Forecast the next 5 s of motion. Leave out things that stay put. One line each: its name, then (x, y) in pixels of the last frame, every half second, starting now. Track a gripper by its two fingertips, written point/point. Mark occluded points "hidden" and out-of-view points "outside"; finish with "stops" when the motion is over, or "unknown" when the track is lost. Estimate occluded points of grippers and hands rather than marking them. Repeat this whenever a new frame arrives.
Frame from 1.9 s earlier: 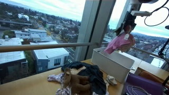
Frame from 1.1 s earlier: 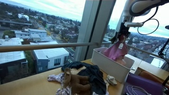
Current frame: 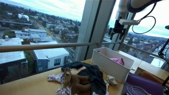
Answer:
brown plush animal: (76, 82) (76, 82) (76, 82) (76, 82) (76, 82) (76, 83) (77, 81) (81, 71) (99, 49) (113, 50) (114, 58)
gripper: (120, 39)/(111, 40) (101, 48)/(91, 49) (89, 60)/(78, 63) (80, 75)/(66, 80) (81, 81)/(68, 86) (82, 83)/(73, 87) (79, 85)/(76, 86) (82, 70)/(81, 71) (100, 50)/(98, 50) (116, 50)/(115, 50) (121, 53)/(115, 53)

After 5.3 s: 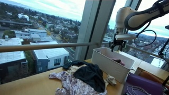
dark navy garment: (87, 74) (87, 74) (87, 74) (87, 76) (87, 77) (87, 77) (85, 78) (82, 74) (84, 64) (95, 55) (108, 51)
purple floral garment: (74, 84) (74, 84) (74, 84) (74, 85) (73, 85) (73, 86) (71, 86) stops
gripper: (120, 51)/(112, 52) (104, 52)/(94, 53) (93, 58)/(83, 59) (91, 69)/(81, 70) (88, 75)/(81, 75) (85, 76)/(83, 76) (82, 76)/(82, 76) (81, 66)/(81, 66) (89, 48)/(89, 48) (109, 36)/(109, 36) (125, 33)/(125, 33)

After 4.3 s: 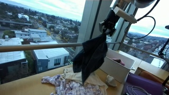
dark navy garment: (91, 56) (104, 52) (117, 49) (120, 45) (122, 42) (118, 51) (116, 59) stops
gripper: (102, 38)/(102, 38) (121, 33)/(121, 33) (128, 30)/(128, 30) (132, 20)/(132, 20) (128, 26)/(128, 26) (123, 32)/(123, 32) (124, 33)/(118, 32) (115, 46)/(105, 45) (111, 64)/(100, 65) (114, 75)/(104, 76) (114, 82)/(106, 82)

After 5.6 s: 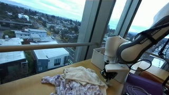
small white sock: (109, 82) (106, 65) (117, 51) (116, 53) (115, 56) stops
cream cloth: (84, 78) (84, 78) (84, 78) (84, 78) (84, 78) (84, 78) (84, 78) (84, 79) (85, 79) (86, 78) (88, 72)
purple floral garment: (71, 87) (71, 87) (71, 87) (71, 87) (71, 87) (71, 87) (71, 87) (71, 87) (71, 88) (73, 86) (77, 82)
gripper: (108, 82)/(107, 82) (105, 66)/(105, 66) (117, 50)/(116, 50) (121, 50)/(117, 50) (119, 49)/(109, 48) (102, 56)/(91, 57) (88, 69)/(77, 71) (85, 78)/(74, 80) (84, 80)/(77, 82) (83, 79)/(80, 80) (86, 71)/(83, 71)

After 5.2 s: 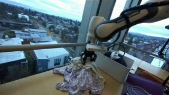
cream cloth: (88, 69) (96, 57) (104, 45) (117, 31) (137, 12) (141, 8) (145, 4) (147, 2) (141, 4) (131, 14) (126, 27)
purple floral garment: (79, 80) (88, 70) (98, 61) (111, 46) (131, 27) (134, 22) (137, 17) (138, 14) (134, 18) (126, 29) (121, 41)
gripper: (88, 65)/(85, 65) (97, 50)/(94, 49) (107, 41)/(105, 40) (121, 27)/(118, 26) (142, 7)/(139, 6) outside outside outside outside (135, 9)/(132, 8) (128, 23)/(126, 23)

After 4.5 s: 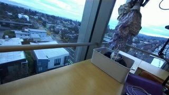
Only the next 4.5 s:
cream cloth: (130, 15) (126, 28) (123, 37) (123, 42) (118, 48) (112, 53) (111, 56) stops
purple floral garment: (125, 30) (121, 42) (119, 49) (118, 53) (117, 57) (117, 60) (117, 61) stops
gripper: (134, 10)/(131, 10) (128, 24)/(125, 23) (127, 32)/(124, 32) (126, 39)/(124, 38) (120, 45)/(118, 45) (112, 54)/(110, 54) (109, 63)/(106, 62) (107, 62)/(104, 61) (115, 47)/(107, 46) (119, 32)/(108, 30)

